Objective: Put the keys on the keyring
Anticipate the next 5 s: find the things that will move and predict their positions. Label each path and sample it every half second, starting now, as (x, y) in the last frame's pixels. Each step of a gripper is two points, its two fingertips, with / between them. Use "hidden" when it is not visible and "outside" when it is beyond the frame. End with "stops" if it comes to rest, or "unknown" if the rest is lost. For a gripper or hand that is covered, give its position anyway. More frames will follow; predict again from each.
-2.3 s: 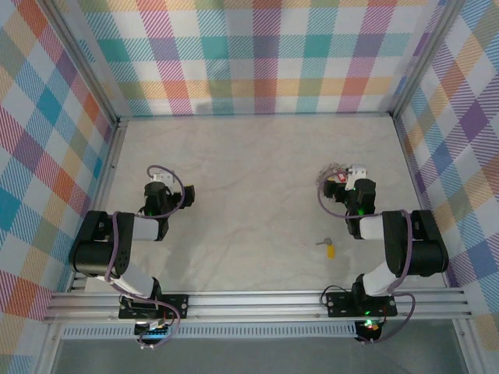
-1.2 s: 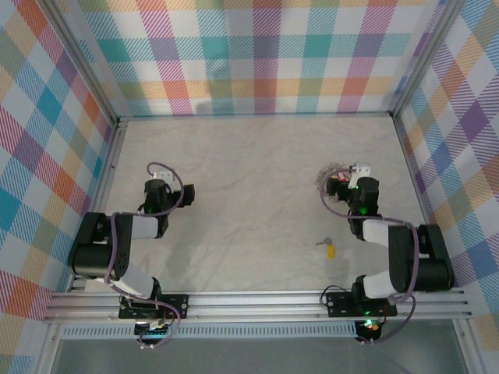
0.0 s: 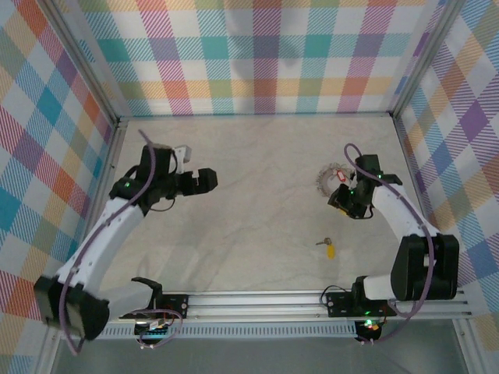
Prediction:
large metal keyring with red tags: (340, 184) (340, 184) (340, 184) (340, 185) (335, 187) (314, 191) (293, 194) (251, 203) (263, 203) (268, 203) (268, 203)
robot's left gripper: (190, 183)/(214, 180) (183, 202)/(209, 201) (183, 204)/(210, 204) (186, 206)/(212, 207) (188, 206)/(215, 208) (192, 207)/(218, 210) (195, 200)/(219, 202) (186, 197)/(204, 185) (187, 197)/(203, 181) (185, 197)/(202, 182) (185, 201)/(202, 186)
robot's right gripper: (332, 205)/(340, 210) (333, 189)/(336, 191) (333, 194)/(337, 196) (334, 196)/(336, 197) (334, 199)/(336, 200) (328, 199)/(328, 199) (291, 195)/(291, 195) (248, 213)/(248, 213) (277, 214)/(277, 213) (283, 213)/(287, 209) (288, 214)/(293, 210)

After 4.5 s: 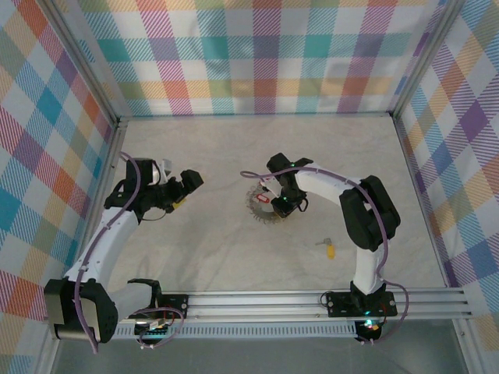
large metal keyring with red tags: (268, 203) (268, 203) (268, 203) (268, 203) (268, 203) (268, 203) (268, 203) (266, 196) (265, 205) (254, 214) (240, 219)
robot's left gripper: (185, 197)/(202, 182) (185, 201)/(202, 186) (185, 201)/(202, 187) (185, 202)/(202, 187) (185, 204)/(203, 190) (185, 205)/(203, 191) (185, 206)/(203, 192) (189, 189)/(207, 183) (210, 181)/(221, 192) (220, 186)/(227, 200) (225, 193)/(229, 205)
robot's right gripper: (283, 213)/(287, 209) (288, 214)/(293, 210) (287, 217)/(291, 214) (287, 215)/(290, 213) (287, 213)/(288, 212) (286, 213)/(289, 211) (287, 213)/(287, 213) (283, 201)/(283, 201) (270, 191)/(270, 191) (261, 191)/(261, 191) (247, 196)/(247, 196)

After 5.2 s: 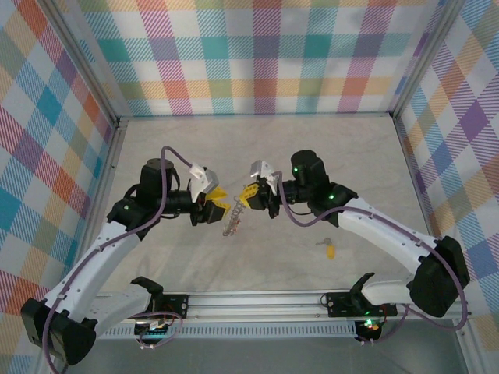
large metal keyring with red tags: (235, 216) (231, 227) (235, 224) (235, 220) (235, 221) (235, 222) (235, 223) (235, 226) (234, 233) stops
robot's left gripper: (227, 196)/(231, 207) (230, 199)/(233, 208) (232, 209)/(232, 209) (231, 209)/(231, 209) (233, 209)/(233, 210) (234, 209)/(234, 209) (234, 209)/(234, 209) (232, 211)/(232, 212) (228, 208)/(228, 219) (227, 210)/(228, 221) (229, 214)/(230, 222)
robot's right gripper: (240, 198)/(240, 198) (235, 204)/(235, 204) (233, 206)/(233, 206) (244, 213)/(244, 208) (239, 215)/(239, 212) (237, 213)/(237, 209) (236, 212)/(236, 210) (235, 214)/(235, 213) (237, 219)/(237, 219) stops

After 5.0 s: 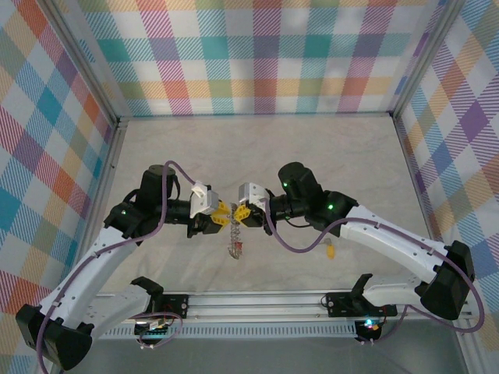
large metal keyring with red tags: (235, 231) (233, 232) (232, 235) (233, 238) (235, 239) (236, 239) (236, 240) (237, 242) (248, 247) (260, 249) (262, 249)
robot's left gripper: (229, 213)/(230, 222) (230, 215)/(230, 221) (229, 221)/(229, 222) (229, 226)/(229, 228) (229, 220)/(229, 232) (230, 215)/(230, 224) (229, 219)/(229, 232) (235, 223)/(235, 232) (234, 225)/(234, 225) (228, 216)/(230, 222) (212, 198)/(219, 207)
robot's right gripper: (235, 218)/(235, 217) (234, 219)/(234, 219) (234, 221)/(234, 221) (236, 224)/(236, 224) (236, 225)/(236, 224) (236, 225)/(236, 224) (237, 226)/(237, 226) (237, 226)/(237, 226) (237, 224)/(237, 223) (267, 215)/(268, 206) (297, 251)/(295, 241)

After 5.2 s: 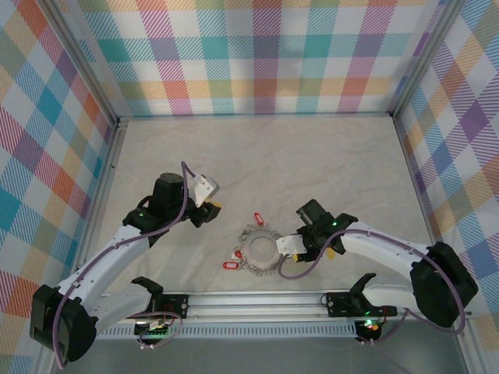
robot's right gripper: (295, 255)/(292, 246) (287, 250)/(285, 244) (287, 242)/(286, 240) (288, 246)/(286, 242) (286, 244)/(284, 241) (282, 237)/(282, 235) (289, 241)/(287, 234) (288, 250)/(285, 240) (284, 251)/(281, 243) (281, 246)/(278, 239) (282, 247)/(279, 242)

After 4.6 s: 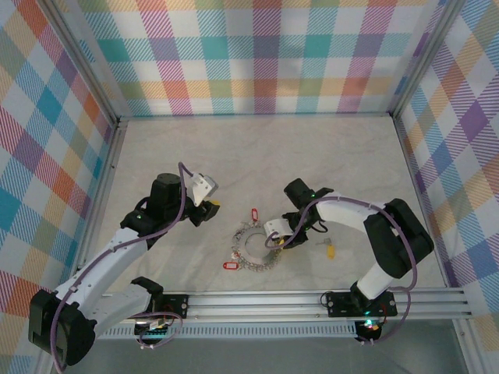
large metal keyring with red tags: (258, 246) (258, 247) (258, 247) (258, 247) (258, 247) (258, 247) (258, 247) (258, 247) (258, 247) (256, 246) (249, 237)
robot's left gripper: (210, 194)/(218, 202) (210, 194)/(218, 202) (210, 194)/(218, 202) (210, 194)/(218, 203) (209, 195)/(217, 204) (210, 196)/(218, 205) (209, 196)/(217, 205) (209, 196)/(217, 205) (210, 196)/(217, 205) (211, 197)/(218, 206) (228, 207)/(232, 218)
robot's right gripper: (281, 246)/(277, 238) (282, 248)/(279, 242) (285, 249)/(282, 242) (284, 253)/(281, 243) (285, 257)/(282, 246) (282, 257)/(279, 246) (283, 256)/(280, 249) (285, 256)/(283, 250) (283, 254)/(282, 252) (281, 251)/(281, 251) (269, 233)/(269, 232)

